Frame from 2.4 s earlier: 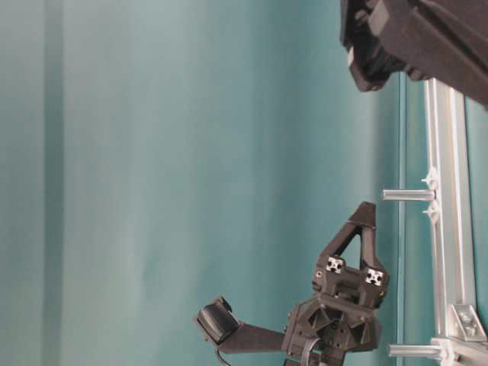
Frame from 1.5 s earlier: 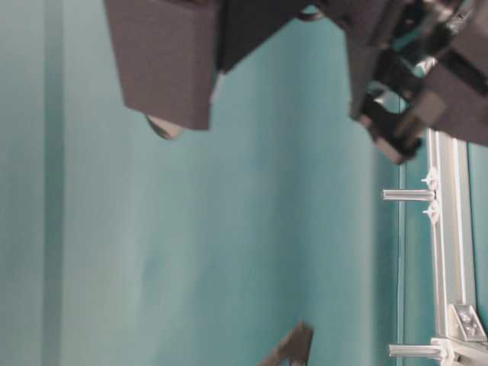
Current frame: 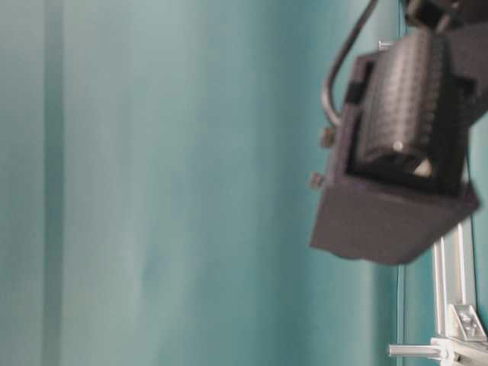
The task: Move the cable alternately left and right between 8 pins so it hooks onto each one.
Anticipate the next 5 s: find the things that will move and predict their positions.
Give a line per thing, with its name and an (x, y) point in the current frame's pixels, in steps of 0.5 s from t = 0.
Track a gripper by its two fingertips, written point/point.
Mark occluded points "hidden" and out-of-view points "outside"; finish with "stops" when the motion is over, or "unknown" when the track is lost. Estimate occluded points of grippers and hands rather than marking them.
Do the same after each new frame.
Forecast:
white cable: hidden hidden hidden (470, 47) (465, 153) (472, 247) hidden hidden hidden hidden hidden
robot's right gripper: outside outside outside (486, 28)/(475, 35) (461, 175)/(452, 168) (459, 255)/(449, 244) outside outside outside outside outside

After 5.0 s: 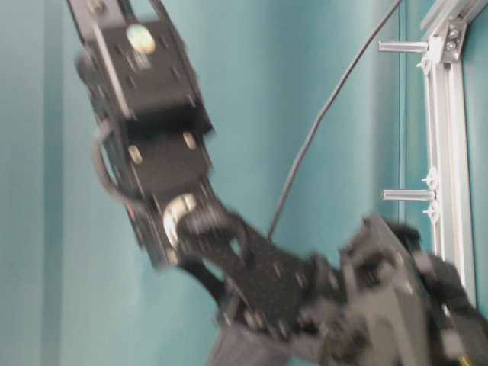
white cable: hidden hidden hidden (463, 352) hidden hidden hidden hidden (413, 348) (414, 332) (425, 332)
robot's right gripper: outside (486, 297)/(480, 273) (469, 331)/(462, 309) outside outside outside outside outside/(395, 354) (397, 357)/(395, 338) (414, 317)/(412, 298) (446, 327)/(443, 307)

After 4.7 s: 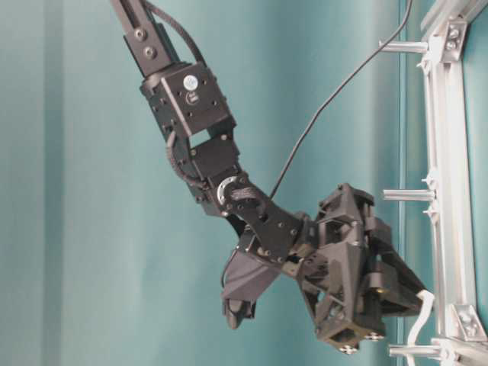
white cable: (417, 326) (431, 336) (436, 321) (439, 281) (439, 234) (427, 201) (419, 194) (397, 193) (389, 192) (397, 191) (406, 191)
robot's right gripper: (425, 315)/(423, 296) (447, 330)/(443, 310) (462, 310)/(456, 291) (464, 214)/(457, 199) (459, 143)/(451, 131) (419, 67)/(412, 59) (408, 52)/(398, 47) (352, 61)/(343, 57) (346, 51)/(335, 49) (368, 44)/(356, 44) (387, 45)/(375, 45)

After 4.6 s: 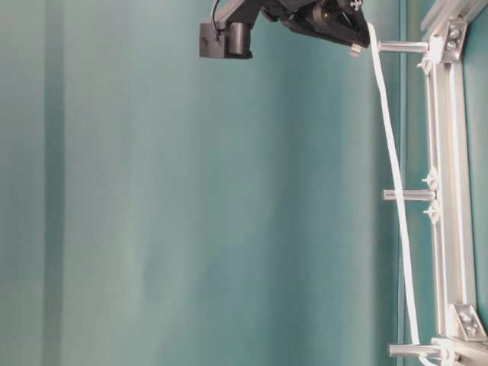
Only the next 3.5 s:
white cable: (399, 191) (408, 191) (414, 189) (416, 187) (423, 177) (424, 185) (425, 192) (425, 200)
robot's right gripper: (368, 45)/(356, 45) (390, 43)/(379, 43) (409, 34)/(407, 23) (415, 12)/outside (405, 23)/outside outside outside outside

